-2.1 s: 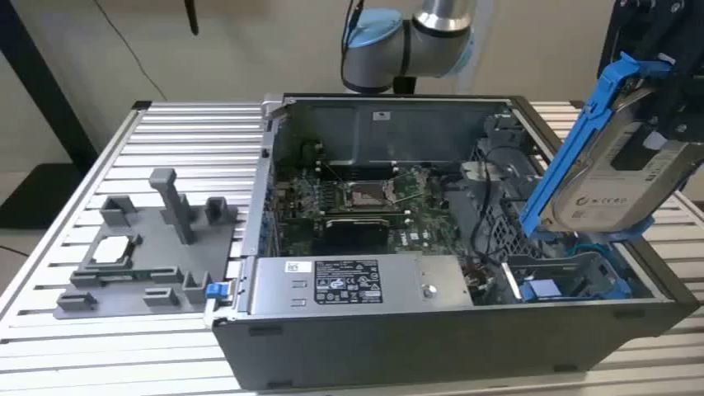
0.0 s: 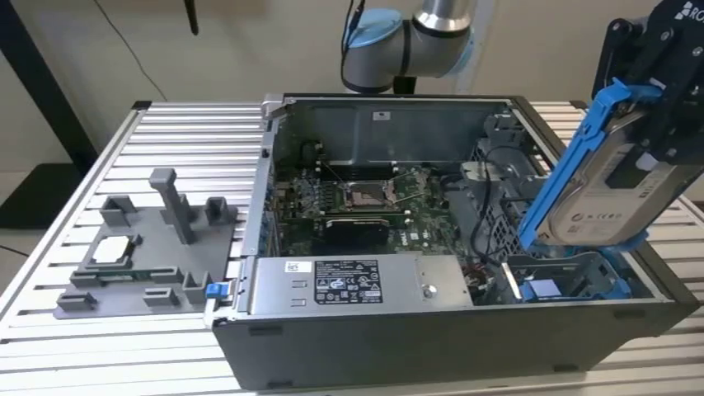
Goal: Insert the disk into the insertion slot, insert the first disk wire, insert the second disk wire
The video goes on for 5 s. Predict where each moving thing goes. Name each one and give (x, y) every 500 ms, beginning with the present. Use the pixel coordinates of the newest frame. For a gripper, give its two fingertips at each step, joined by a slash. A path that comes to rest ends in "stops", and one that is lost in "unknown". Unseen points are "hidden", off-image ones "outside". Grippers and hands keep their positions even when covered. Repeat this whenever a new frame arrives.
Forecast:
hard disk in blue caddy: (608, 172) (606, 181) (603, 190) (602, 194) (600, 199) (597, 203) (592, 209) (588, 214) (585, 218) (582, 222) (580, 226)
gripper: (607, 175)/(607, 175) (605, 185)/(605, 185) (607, 193)/(607, 193) (605, 201)/(605, 201) (604, 202)/(604, 202) (602, 205)/(602, 205) (598, 210)/(598, 210) (594, 214)/(594, 214) (592, 216)/(592, 216) (589, 219)/(589, 219) (586, 221)/(586, 221)

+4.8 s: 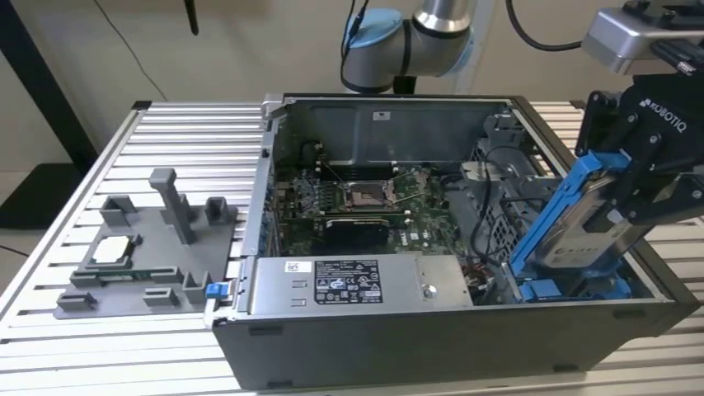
hard disk in blue caddy: (581, 224) (578, 228) (575, 232) (572, 236) (569, 240) (562, 253) (553, 272) (544, 291) stops
gripper: (587, 220)/(587, 220) (584, 222)/(584, 222) (582, 228)/(582, 228) (578, 234)/(578, 234) (575, 238)/(575, 238) (561, 198)/(608, 268) (565, 190)/(615, 261) (566, 183)/(615, 253) (558, 176)/(605, 242) (549, 168)/(593, 232) (544, 167)/(585, 229)

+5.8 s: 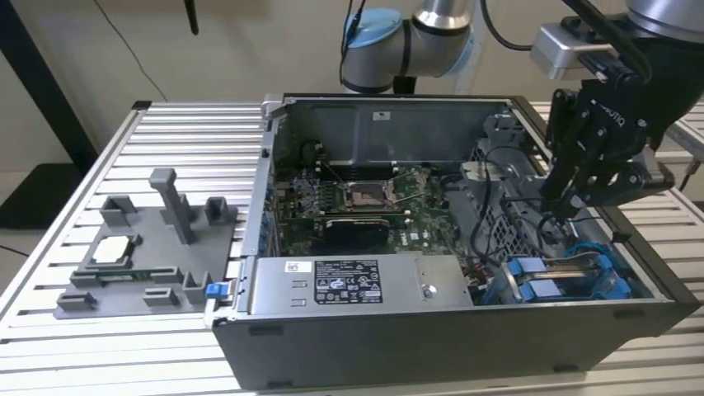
gripper: (542, 169)/(583, 230) (540, 168)/(580, 230) (539, 168)/(578, 230) (551, 205)/(551, 205) (552, 205)/(552, 205) (552, 207)/(552, 207) (553, 208)/(553, 208) (555, 211)/(555, 211) (559, 214)/(559, 214) (563, 217)/(563, 217) (565, 220)/(565, 220)

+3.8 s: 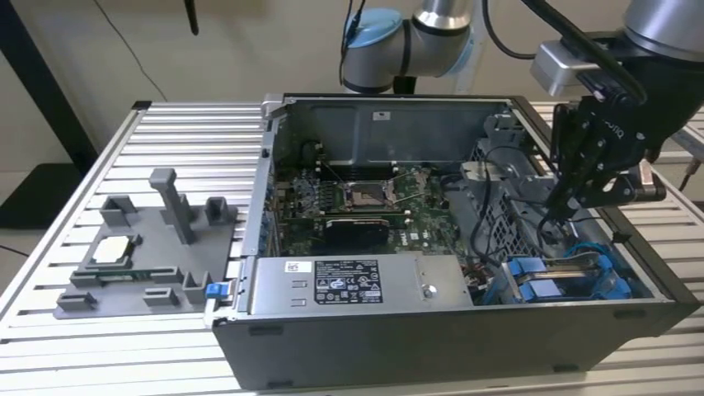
black disk wire: (533, 204) (535, 204) (537, 205) (538, 205) (540, 206) (541, 206) (543, 207) (545, 208) (547, 210) stops
gripper: (557, 213)/(557, 213) (561, 216)/(561, 216) (565, 219)/(565, 219) (566, 220)/(566, 220) (566, 220)/(566, 220) (568, 222)/(568, 222) (571, 223)/(571, 223) (576, 225)/(576, 225) (583, 230)/(583, 230) (588, 240)/(588, 240) (587, 247)/(587, 247)

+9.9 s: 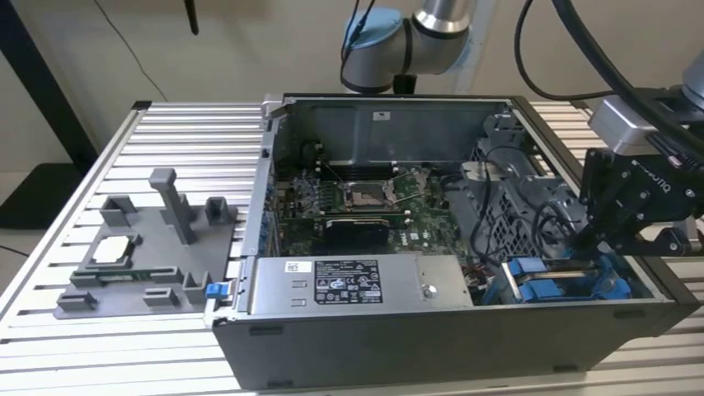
gripper: (584, 254)/(584, 254) (586, 254)/(586, 254) (586, 255)/(586, 255) (584, 257)/(584, 257) (583, 257)/(583, 257) (583, 257)/(583, 257) (582, 256)/(582, 256) (582, 256)/(582, 256) (579, 260)/(579, 260) (574, 249)/(586, 268) (571, 210)/(619, 277)

